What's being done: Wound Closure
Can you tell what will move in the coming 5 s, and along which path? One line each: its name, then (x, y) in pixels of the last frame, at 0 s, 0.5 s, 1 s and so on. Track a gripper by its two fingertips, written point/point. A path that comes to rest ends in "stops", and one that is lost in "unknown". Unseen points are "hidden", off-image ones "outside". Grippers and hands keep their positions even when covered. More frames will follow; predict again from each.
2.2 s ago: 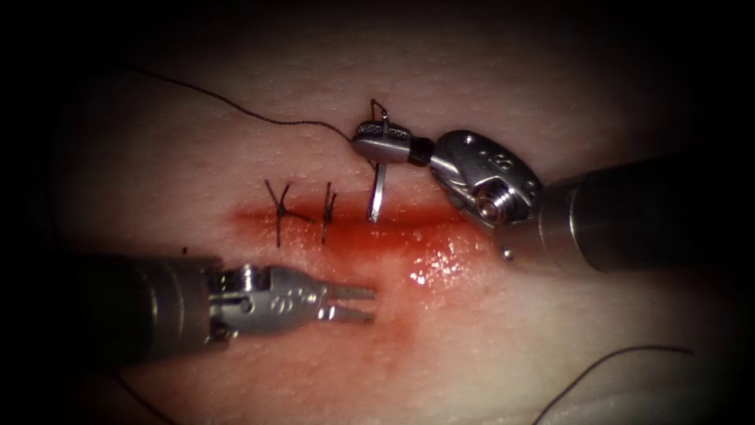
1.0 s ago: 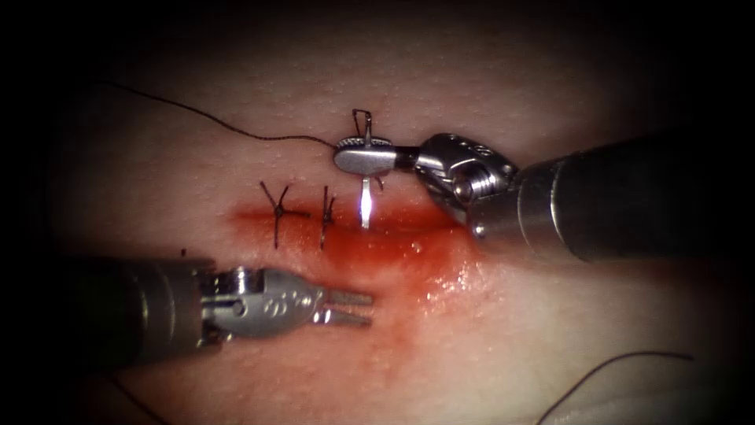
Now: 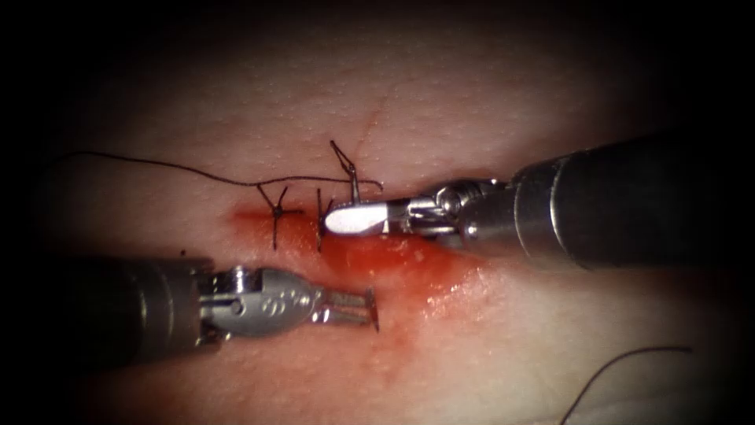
curved suture needle: (363, 248) (367, 225) (369, 215) (369, 211) (368, 223) (364, 241) (351, 266) (335, 239) (314, 170) (281, 130) (247, 92)
black suture thread: (219, 177) (219, 164) (221, 161) (222, 161) (222, 164) (222, 167) (223, 161) (229, 158) (242, 155) (270, 164) (293, 181)
left gripper: (372, 301)/(372, 320) (354, 285)/(352, 309) (373, 259)/(372, 297) (398, 239)/(399, 281) (400, 250)/(401, 270) (392, 257)/(392, 279) (380, 274)/(372, 296) (355, 257)/(345, 285) (316, 209)/(312, 245) (271, 172)/(270, 214) (224, 147)/(226, 192)
right gripper: (327, 214)/(324, 222) (351, 186)/(351, 199) (413, 172)/(416, 184) (468, 164)/(474, 174) (455, 172)/(460, 182) (442, 180)/(446, 189) (436, 184)/(440, 193) (419, 197)/(420, 227) (389, 226)/(383, 278) (375, 246)/(364, 283) (370, 236)/(357, 278)

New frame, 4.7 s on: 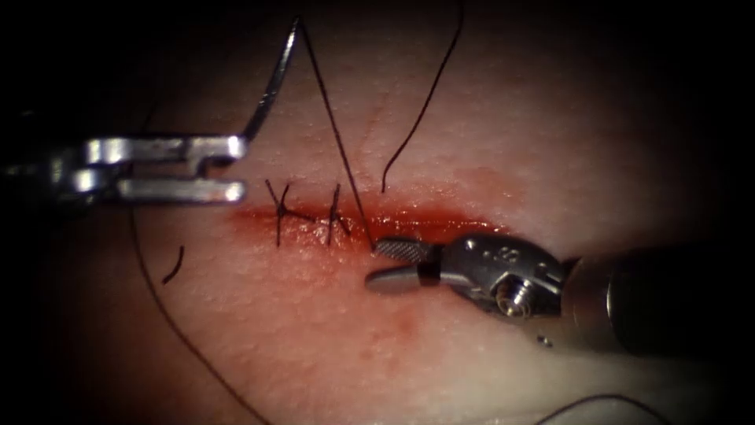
curved suture needle: (262, 102) (237, 85) (205, 111) (194, 142) (173, 154) (136, 138) (99, 122) (116, 115) (145, 128) (147, 128) (143, 123)
black suture thread: (289, 177) (295, 183) (289, 189) (285, 207) (282, 216) (280, 209) (278, 202) (280, 212) (273, 241) (263, 235) (252, 218)
left gripper: (244, 146)/(244, 191) (210, 148)/(214, 192) (168, 168)/(171, 210) (168, 199)/(173, 234) (154, 209)/(160, 239) (120, 185)/(128, 215) (86, 162)/(95, 190) (108, 154)/(116, 181) (150, 168)/(158, 193) (155, 166)/(162, 191) (151, 159)/(157, 184)
right gripper: (375, 246)/(365, 282) (367, 230)/(353, 275) (368, 246)/(363, 256) (361, 322)/(357, 329) (360, 344)/(355, 360) (370, 288)/(362, 328) (379, 231)/(368, 296) (380, 262)/(376, 285) (357, 395)/(355, 397) (362, 352)/(359, 383) (375, 261)/(371, 332)

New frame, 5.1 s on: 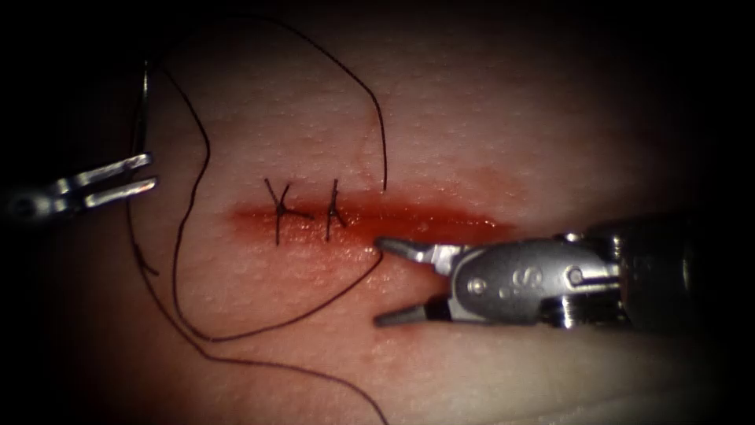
black suture thread: (250, 215) (244, 219) (237, 223) (236, 229) (231, 230) (230, 230) (231, 229) (235, 226) stops
left gripper: (150, 158)/(156, 183) (151, 159)/(157, 184) (152, 160)/(159, 185) (156, 162)/(163, 186) (159, 160)/(164, 186) (160, 160)/(166, 186) stops
right gripper: (377, 243)/(374, 321) (353, 311)/(350, 359) (329, 378)/(327, 397) outside (396, 300)/(412, 378) (374, 257)/(383, 324) (357, 224)/(362, 284) outside outside (354, 317)/(377, 393) (374, 241)/(389, 298)

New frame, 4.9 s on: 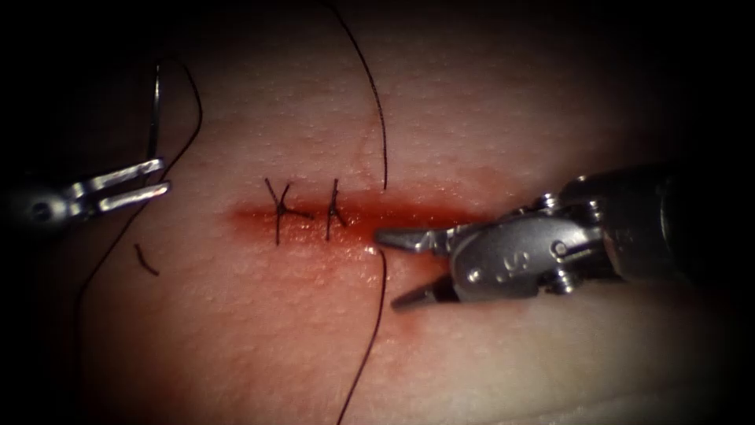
black suture thread: (236, 224) (236, 224) (239, 233) (244, 242) (254, 245) (263, 247) (262, 252) (257, 256) stops
right gripper: (374, 237)/(392, 306) (374, 256)/(376, 267) (377, 326)/(380, 338) outside outside (369, 242)/(394, 308) (362, 287)/(380, 338) (352, 344)/(363, 374) (363, 376)/(366, 399) (456, 307)/(450, 377) (479, 207)/(449, 264)

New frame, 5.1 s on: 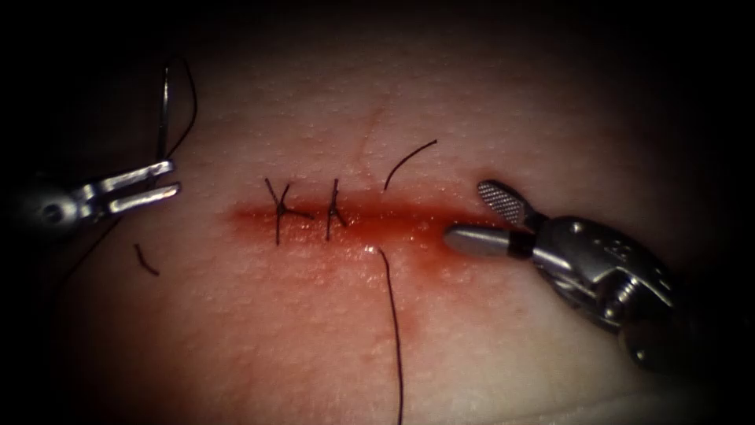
curved suture needle: (163, 126) (163, 126) (165, 127) (168, 127) (174, 126) (178, 124) (187, 119) (218, 91) (255, 56) (272, 84) (277, 102)
black suture thread: (260, 260) (260, 260) (258, 259) (257, 258) (256, 255) (256, 255) (256, 254) (255, 247) (254, 238) (251, 232) (250, 230)
left gripper: (172, 166)/(181, 189) (172, 166)/(181, 190) (175, 166)/(183, 190) (179, 166)/(186, 190) (186, 167)/(192, 191) (189, 166)/(195, 189) (198, 158)/(205, 180) (235, 118)/(240, 139) (277, 71)/(281, 89) (276, 56)/(290, 116) (281, 81)/(295, 179)
right gripper: (480, 185)/(445, 236) (467, 130)/(428, 164) (441, 124)/(417, 147) (415, 118)/(407, 131) (392, 106)/(389, 116) (378, 106)/(374, 117) (370, 93)/(365, 106) (423, 85)/(411, 118) (490, 80)/(472, 138) (501, 95)/(480, 155) (502, 115)/(480, 175)

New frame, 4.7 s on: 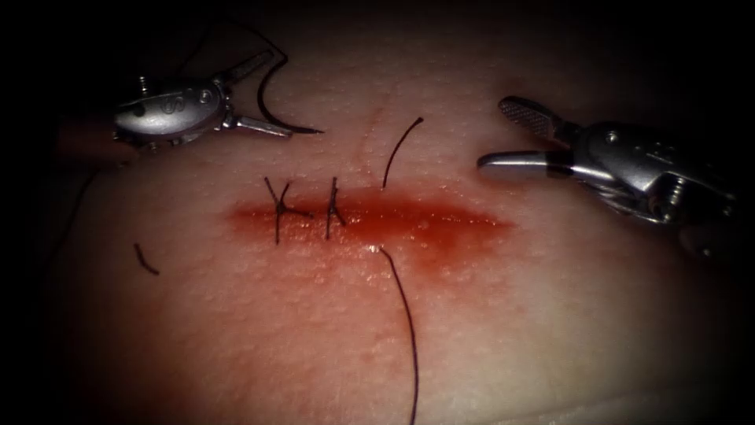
left gripper: (271, 53)/(290, 135) (287, 100)/(298, 208) (303, 146)/(306, 281) (361, 248)/(346, 346) (419, 350)/(387, 412) (429, 363)/(405, 404) (428, 354)/(416, 377) (426, 340)/(420, 355) (422, 307)/(390, 375) (410, 323)/(361, 412) (392, 375)/(365, 422)
right gripper: (500, 103)/(478, 162) (504, 123)/(482, 184) (507, 143)/(486, 205) (511, 153)/(490, 216) (514, 163)/(494, 226) (481, 188)/(468, 257) (439, 215)/(435, 294) (387, 234)/(386, 300) (373, 228)/(371, 258) (397, 194)/(395, 207) (411, 174)/(409, 187)

